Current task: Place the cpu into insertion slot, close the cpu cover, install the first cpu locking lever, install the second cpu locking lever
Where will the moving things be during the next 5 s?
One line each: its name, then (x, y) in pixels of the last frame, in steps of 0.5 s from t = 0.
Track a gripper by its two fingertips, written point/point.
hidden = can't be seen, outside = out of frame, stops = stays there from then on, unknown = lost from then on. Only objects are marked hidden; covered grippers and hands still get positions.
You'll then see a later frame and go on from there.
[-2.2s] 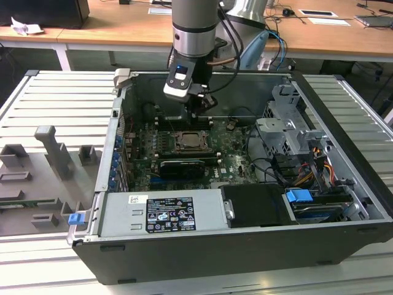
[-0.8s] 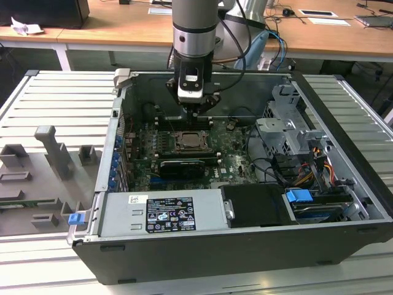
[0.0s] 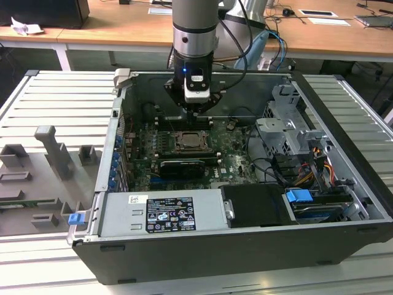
gripper: (191, 124)/(191, 124) (191, 124)/(191, 124) (191, 124)/(191, 124) (190, 124)/(190, 124) (190, 124)/(190, 124) (189, 124)/(189, 124) (188, 124)/(187, 124) (180, 124)/(180, 124) (177, 125)/(177, 125) (174, 125)/(174, 125) (171, 125)/(171, 125)

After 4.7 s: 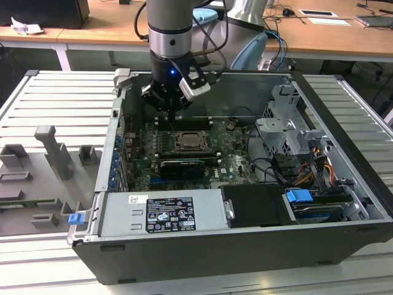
gripper: (172, 125)/(172, 125) (170, 125)/(170, 125) (168, 125)/(168, 125) (163, 125)/(163, 125) (161, 124)/(160, 124) (160, 120)/(160, 120) (161, 120)/(161, 120) (163, 120)/(163, 120) (166, 120)/(165, 120) (168, 120)/(167, 120) (170, 120)/(170, 120)

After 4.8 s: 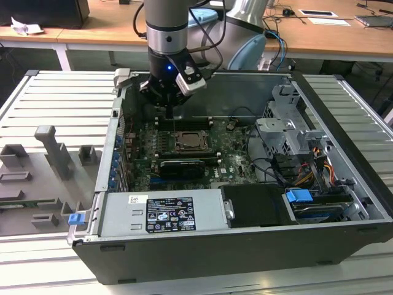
metal CPU locking lever: (174, 124) (175, 124) (180, 124) (188, 125) stops
gripper: (169, 120)/(169, 120) (172, 120)/(171, 120) (174, 120)/(173, 120) (176, 120)/(176, 120) (179, 119)/(178, 119) (179, 117)/(178, 117) (180, 118)/(179, 118) (180, 119)/(180, 119) stops

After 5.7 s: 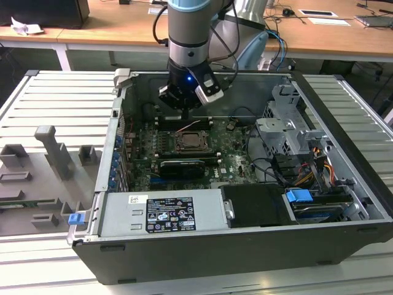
gripper: (185, 120)/(184, 120) (185, 122)/(185, 122) (185, 123)/(185, 123) (186, 123)/(186, 123) (186, 123)/(186, 123) (187, 123)/(186, 123) (189, 124)/(189, 124) (192, 125)/(192, 125) stops

